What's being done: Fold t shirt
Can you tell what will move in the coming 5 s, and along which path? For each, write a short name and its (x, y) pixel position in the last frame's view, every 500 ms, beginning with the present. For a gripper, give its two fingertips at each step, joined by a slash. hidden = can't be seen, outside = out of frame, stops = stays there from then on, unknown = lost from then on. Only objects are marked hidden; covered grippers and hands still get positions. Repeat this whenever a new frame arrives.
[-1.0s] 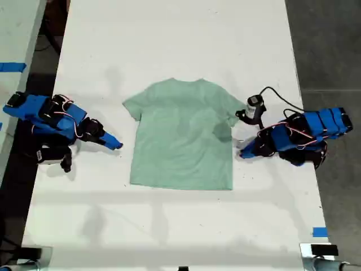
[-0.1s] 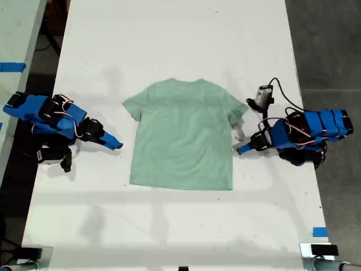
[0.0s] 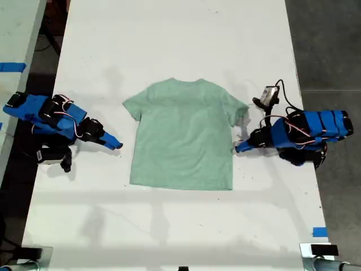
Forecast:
robot's right gripper: (243, 151)/(240, 151) (248, 121)/(234, 115) (253, 112)/(242, 106) (248, 109)/(247, 109) (236, 98)/(235, 98) (208, 103)/(208, 103) (185, 126)/(178, 126) (210, 109)/(200, 107) (238, 132)/(235, 132) (240, 130)/(239, 130) (240, 130)/(239, 130)

